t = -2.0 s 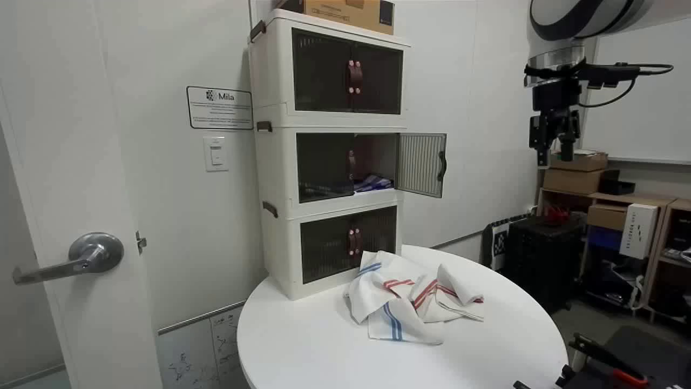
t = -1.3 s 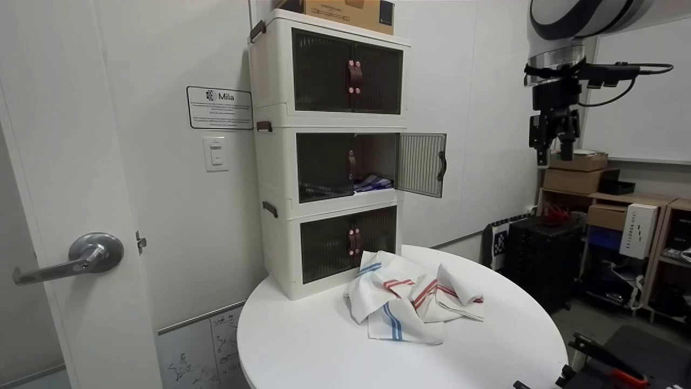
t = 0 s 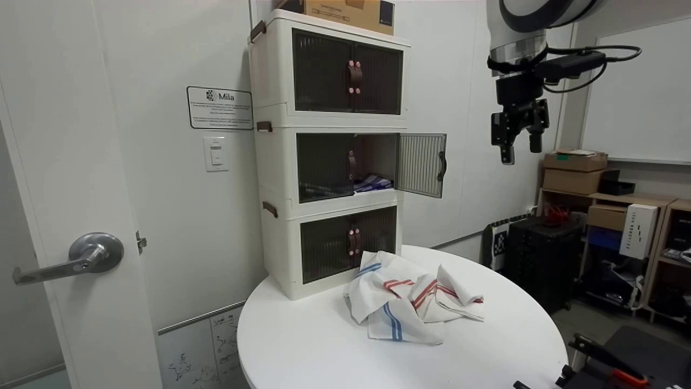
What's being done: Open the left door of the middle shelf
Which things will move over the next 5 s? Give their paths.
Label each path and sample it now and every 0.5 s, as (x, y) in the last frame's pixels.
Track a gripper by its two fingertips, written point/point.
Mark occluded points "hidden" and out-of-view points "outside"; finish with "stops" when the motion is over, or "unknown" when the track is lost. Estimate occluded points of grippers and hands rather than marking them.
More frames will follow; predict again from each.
gripper: (536, 151)/(511, 164) (517, 139)/(489, 159) (511, 129)/(481, 154) (503, 132)/(473, 159) (490, 139)/(460, 166) (490, 140)/(460, 166) (478, 144)/(445, 168) (447, 136)/(415, 158) (428, 138)/(398, 158) (413, 140)/(384, 159) (403, 143)/(376, 162)

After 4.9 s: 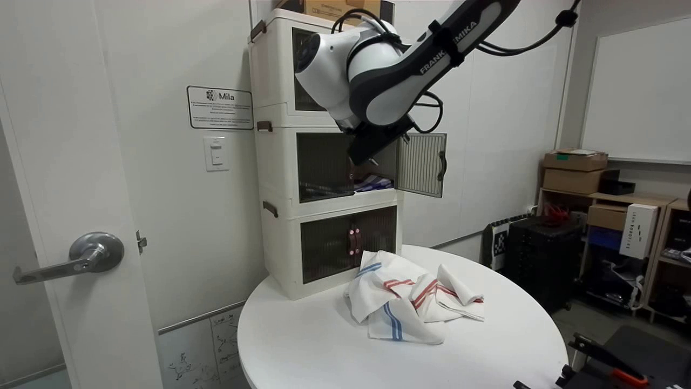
gripper: (405, 141)/(377, 160) (400, 148)/(374, 166) (396, 150)/(371, 166) (395, 151)/(372, 167) (389, 151)/(365, 166) (389, 151)/(365, 166) (388, 154)/(364, 168) (384, 155)/(361, 168) (382, 156)/(358, 169) (376, 158)/(352, 170) (374, 155)/(350, 166)

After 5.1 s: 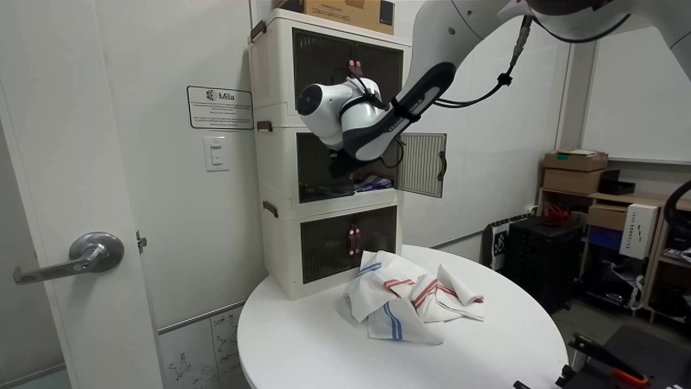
gripper: (374, 154)/(350, 165) (373, 153)/(348, 163) (367, 156)/(352, 162) (355, 161)/(354, 162) (355, 162)/(354, 162) (358, 164)/(357, 164) (358, 166)/(358, 166) (345, 153)/(329, 162) (353, 141)/(327, 160) (393, 131)/(371, 153) (393, 128)/(373, 148)

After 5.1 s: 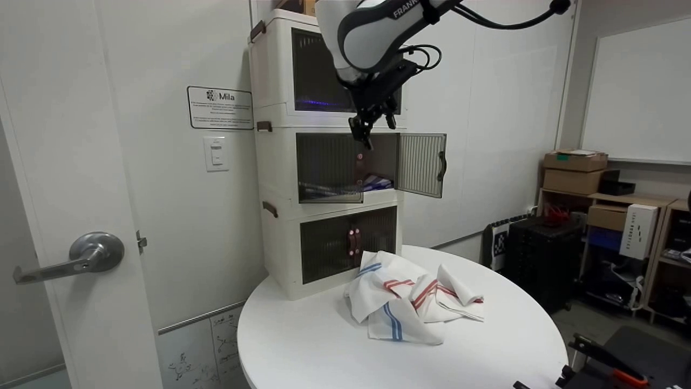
gripper: (392, 128)/(372, 148) (400, 125)/(382, 142) (386, 126)/(367, 140) (358, 121)/(338, 135) (362, 120)/(341, 134) (359, 122)/(338, 135) (362, 124)/(341, 138) (366, 129)/(345, 142) (365, 139)/(345, 154) (356, 146)/(337, 162) (357, 144)/(338, 159)

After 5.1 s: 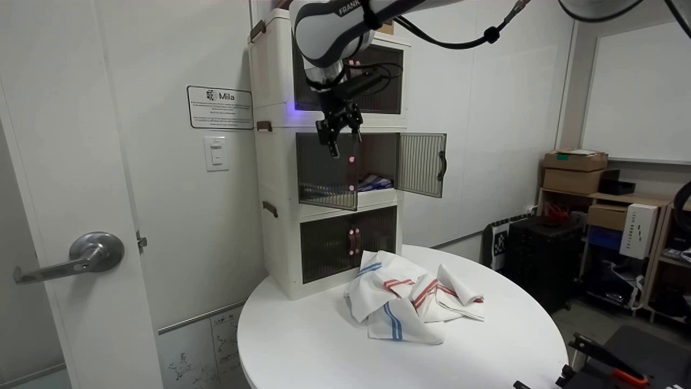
translucent dark cabinet door with brown handle: (327, 170) (326, 170) (320, 171) (318, 171) (315, 172) stops
gripper: (359, 142)/(339, 157) (356, 146)/(334, 159) (349, 156)/(324, 166) (350, 156)/(321, 164) (340, 158)/(306, 163) (323, 169)/(285, 173) (347, 172)/(308, 179) (354, 128)/(308, 138) (409, 120)/(368, 129) (427, 135)/(388, 140) (449, 138)/(411, 144)

